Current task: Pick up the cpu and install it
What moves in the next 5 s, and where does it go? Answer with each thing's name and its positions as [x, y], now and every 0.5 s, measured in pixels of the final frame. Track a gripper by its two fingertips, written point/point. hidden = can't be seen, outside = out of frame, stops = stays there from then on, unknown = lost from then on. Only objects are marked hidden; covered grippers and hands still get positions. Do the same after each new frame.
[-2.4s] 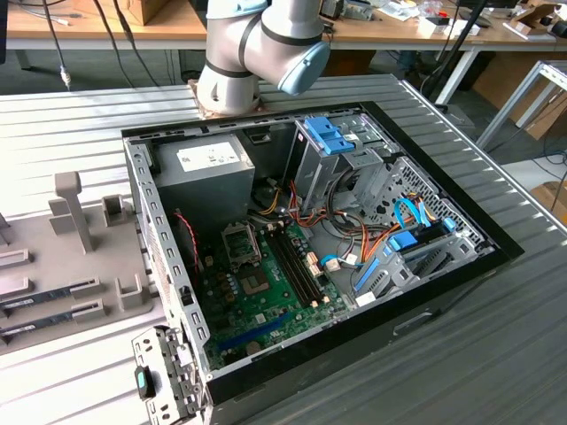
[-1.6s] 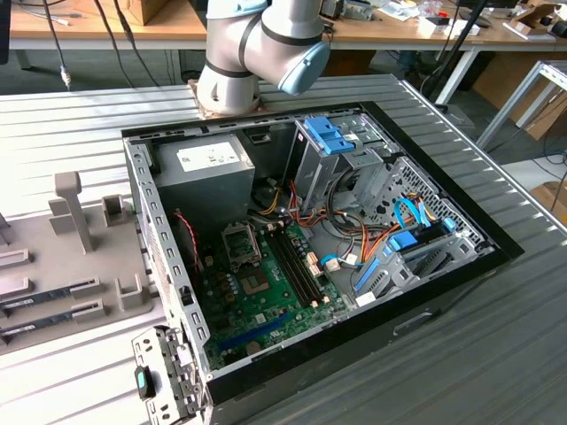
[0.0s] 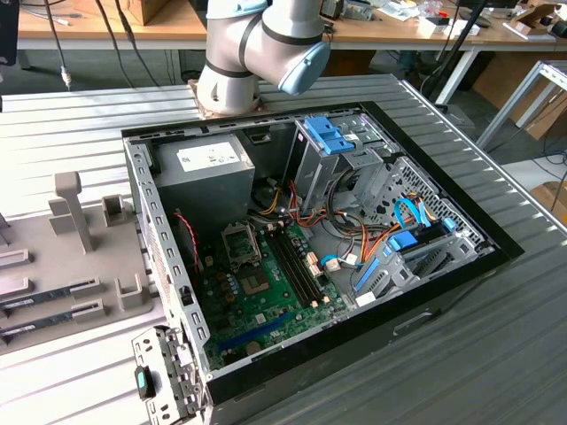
gripper: outside outside [0, 106]/outside [3, 106]/outside [6, 106]/outside [9, 106]/outside [13, 106]/outside [19, 106]/outside [23, 106]/outside [27, 106]/outside [30, 107]/outside

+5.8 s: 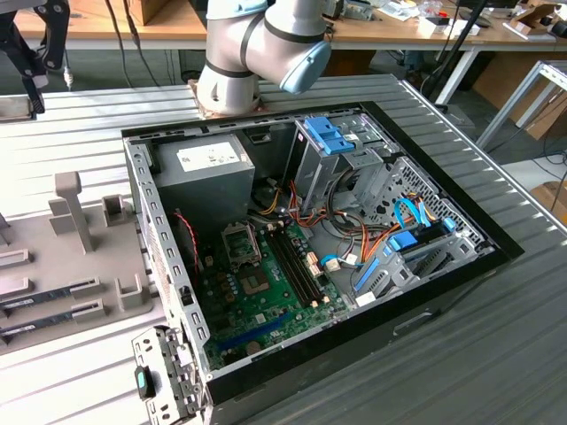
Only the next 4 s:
silver square CPU: [12, 108] [16, 108] [19, 109] [22, 109] [26, 110] [33, 110] [40, 110] [48, 110] [55, 111]
gripper: [36, 107]/outside [40, 107]/outside [44, 107]/outside [48, 107]/[1, 112] [51, 107]/[4, 112] [54, 107]/[8, 112] [58, 108]/[12, 112] [68, 108]/[23, 113] [78, 109]/[34, 113]

